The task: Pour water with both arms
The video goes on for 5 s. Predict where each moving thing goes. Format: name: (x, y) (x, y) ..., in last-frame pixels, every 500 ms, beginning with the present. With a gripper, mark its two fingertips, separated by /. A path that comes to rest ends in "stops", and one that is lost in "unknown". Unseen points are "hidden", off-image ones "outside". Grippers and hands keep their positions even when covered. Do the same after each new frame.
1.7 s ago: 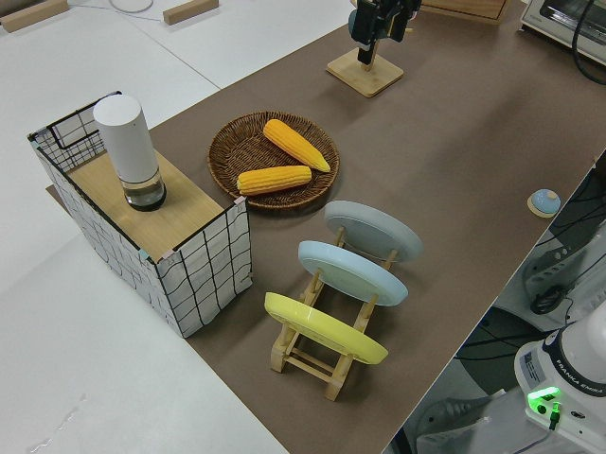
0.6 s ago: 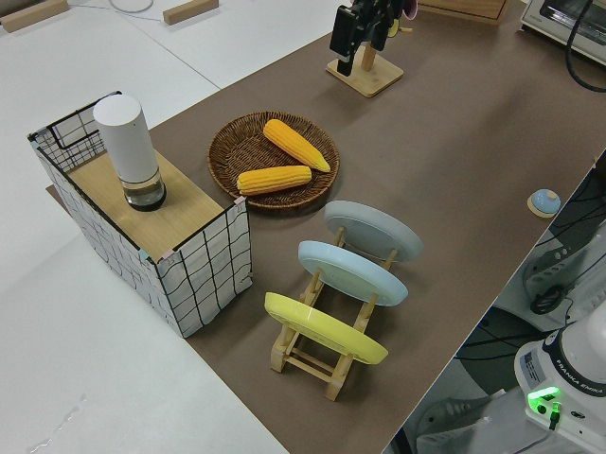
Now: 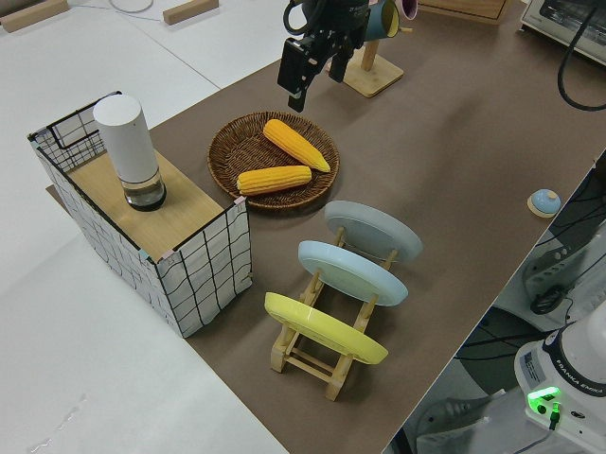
white and clear water bottle: (131, 153) (131, 153) (131, 153) (131, 153) (131, 153) (131, 153) (130, 153) (127, 153) (119, 145) (146, 124) (197, 96)
robot's left gripper: (335, 80)/(298, 106) (298, 100)/(252, 127) (251, 130)/(198, 164) (197, 155)/(144, 190) (174, 149)/(124, 182) (163, 139)/(114, 171) (156, 142)/(111, 175) (145, 148)/(113, 170) (137, 147)/(105, 168) (140, 110)/(106, 132) (183, 50)/(150, 70)
robot's right gripper: outside outside/(454, 8) (429, 1)/(426, 17) outside/(414, 10) outside/(406, 10) outside outside outside outside outside (472, 5)/(471, 6)

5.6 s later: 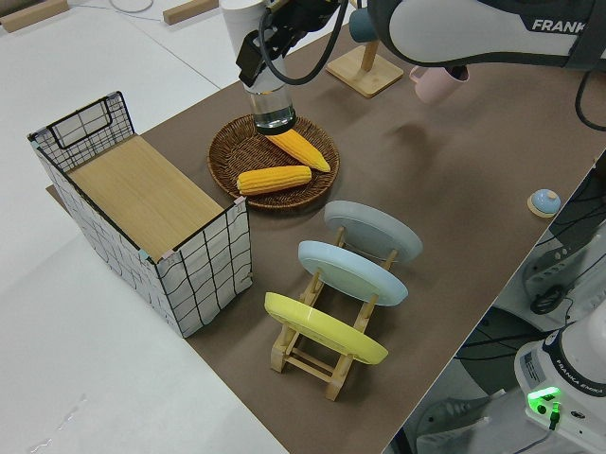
white and clear water bottle: (258, 62) (302, 74) (346, 86) (386, 97) (411, 104) (435, 111) (453, 118) (460, 125) (467, 131) (457, 131) (459, 132)
pink mug: (438, 81) (431, 100) (424, 119) (419, 134) stops
robot's left gripper: (270, 60)/(245, 80) (356, 80)/(336, 98) (391, 90)/(371, 109) (394, 93)/(374, 111) (411, 100)/(391, 115) (439, 108)/(419, 120) (467, 118)/(448, 130) (479, 120)/(460, 132) (473, 131)/(455, 142) (463, 129)/(445, 141) (462, 130)/(444, 142)
robot's right gripper: (456, 73)/(455, 73) (450, 107)/(448, 108) (443, 129)/(439, 131) (451, 96)/(430, 98) (502, 2)/(479, 2) outside outside outside stops

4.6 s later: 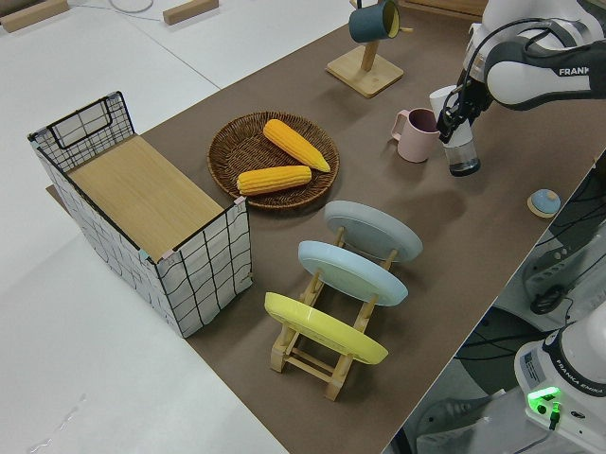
robot's left gripper: (462, 129)/(444, 141) (464, 131)/(446, 142) (472, 130)/(453, 142) (473, 134)/(455, 146) (472, 133)/(454, 145) (471, 126)/(454, 139) (470, 126)/(453, 139) (471, 127)/(454, 139) (473, 124)/(456, 137) (472, 120)/(455, 132) (465, 126)/(447, 137)

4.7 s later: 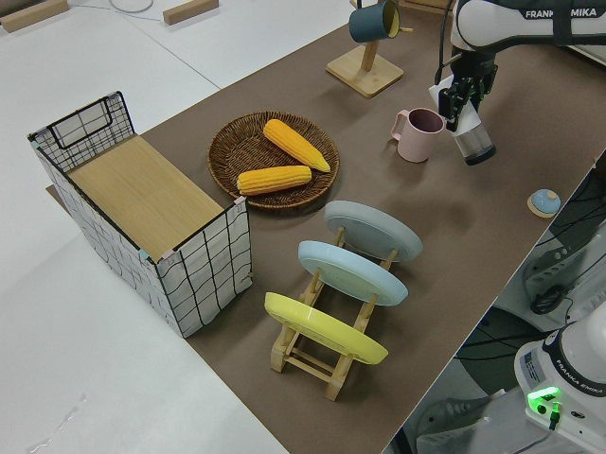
white and clear water bottle: (462, 121) (454, 124) (447, 126) (436, 127) (390, 108) (343, 89) (296, 74) (239, 86) (183, 97) (160, 118) (150, 142)
robot's left gripper: (469, 118)/(452, 130) (466, 130)/(449, 141) (460, 130)/(443, 142) (446, 126)/(429, 139) (408, 115)/(393, 131) (362, 88)/(345, 106) (302, 71)/(280, 88) (238, 60)/(210, 76) (192, 90)/(161, 110) (164, 110)/(132, 131) (167, 136)/(135, 157)

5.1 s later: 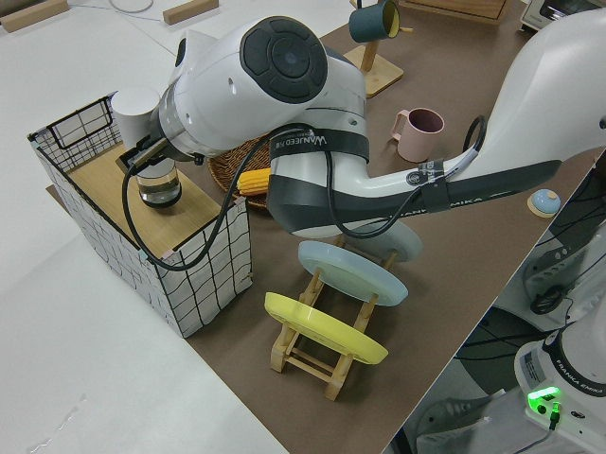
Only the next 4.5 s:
white and clear water bottle: (147, 149) (145, 158) (144, 162) stops
robot's left gripper: (164, 142)/(132, 164) (163, 153)/(132, 175) (161, 155)/(129, 177) (169, 149)/(121, 181) (184, 147)/(134, 180) (221, 155)/(171, 187) (263, 136)/(215, 169) (305, 105)/(260, 133) (346, 80)/(306, 101) (378, 66)/(341, 84)

